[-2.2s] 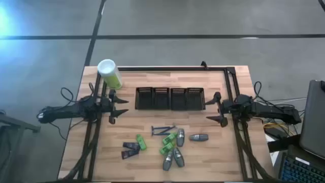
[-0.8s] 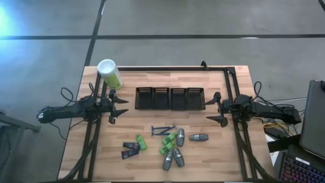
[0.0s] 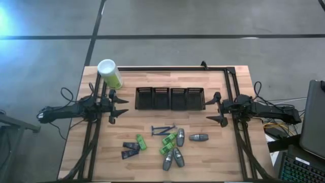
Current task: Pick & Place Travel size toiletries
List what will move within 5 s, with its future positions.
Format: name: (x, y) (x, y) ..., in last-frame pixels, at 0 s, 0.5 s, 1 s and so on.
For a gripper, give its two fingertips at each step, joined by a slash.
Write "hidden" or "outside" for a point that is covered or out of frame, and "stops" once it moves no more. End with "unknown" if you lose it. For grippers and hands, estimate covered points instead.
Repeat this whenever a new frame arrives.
robot's right gripper: (206, 117)/(203, 105) (206, 117)/(203, 105) (207, 115)/(204, 104) (209, 105)/(204, 103) (212, 97)/(206, 96) (198, 115)/(197, 114) (206, 130)/(207, 120) (207, 138)/(206, 127) (203, 142)/(201, 130) (200, 143)/(200, 132) (200, 143)/(200, 132)

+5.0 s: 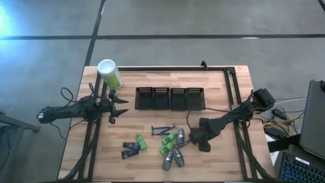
gray roll-on deodorant: hidden hidden hidden (197, 117) (198, 109) (200, 97) hidden hidden hidden hidden (193, 100)
robot's right gripper: (200, 143)/(200, 132) (200, 141)/(200, 135) (197, 140)/(199, 134) (192, 128)/(197, 125) (194, 109)/(200, 109) (195, 100)/(201, 99) (193, 101)/(199, 100) (191, 101)/(197, 100) (190, 102)/(198, 101) (189, 101)/(198, 100) (188, 107)/(197, 105)

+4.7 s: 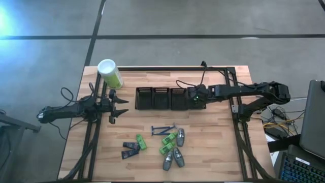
robot's right gripper: (189, 103)/(198, 101) (188, 112)/(196, 110) (188, 119)/(196, 117) (180, 123)/(187, 121) (182, 129)/(189, 128) (176, 137)/(181, 136) (177, 141)/(182, 138) (177, 142)/(183, 139) (176, 141)/(184, 139) (180, 133)/(190, 132) (173, 140)/(183, 140)

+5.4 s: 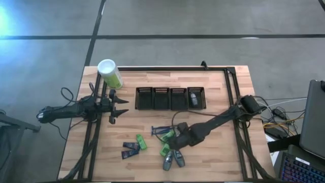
gray roll-on deodorant: (177, 136) (177, 136) (177, 136) (177, 136) (177, 136) (176, 135) hidden hidden hidden hidden (182, 123)
robot's right gripper: (174, 142)/(185, 139) (176, 143)/(186, 140) (173, 139)/(183, 138) (175, 140)/(185, 139) (179, 140)/(184, 139) (176, 140)/(186, 135) (178, 137)/(186, 134) (180, 138)/(185, 136) (179, 139)/(184, 135) (179, 139)/(184, 136) (177, 129)/(183, 128)

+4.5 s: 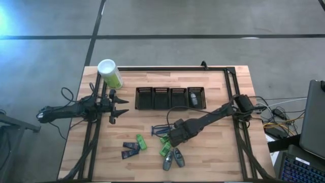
gray roll-on deodorant: hidden (182, 123) (191, 109) (198, 98) stops
robot's right gripper: (179, 139)/(184, 136) (177, 129)/(183, 128) (184, 113)/(191, 113) (196, 99)/(202, 98) (195, 101)/(202, 100) (192, 98)/(202, 96) (187, 111)/(196, 108) (179, 149)/(189, 145) (174, 164)/(185, 158) (175, 163)/(185, 156) (177, 157)/(183, 154)

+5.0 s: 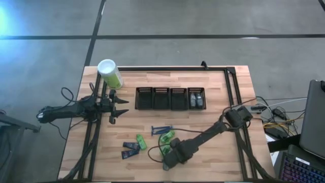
gray roll-on deodorant: hidden hidden hidden (199, 104) (197, 100) (197, 99) stops
robot's right gripper: (177, 157)/(183, 154) (177, 145)/(183, 143) (189, 115)/(196, 115) (194, 106)/(200, 107) (193, 99)/(199, 100) (189, 100)/(195, 101) (189, 100)/(198, 100) (186, 102)/(197, 101) (172, 139)/(183, 139) (161, 164)/(174, 162) (161, 165)/(173, 163)

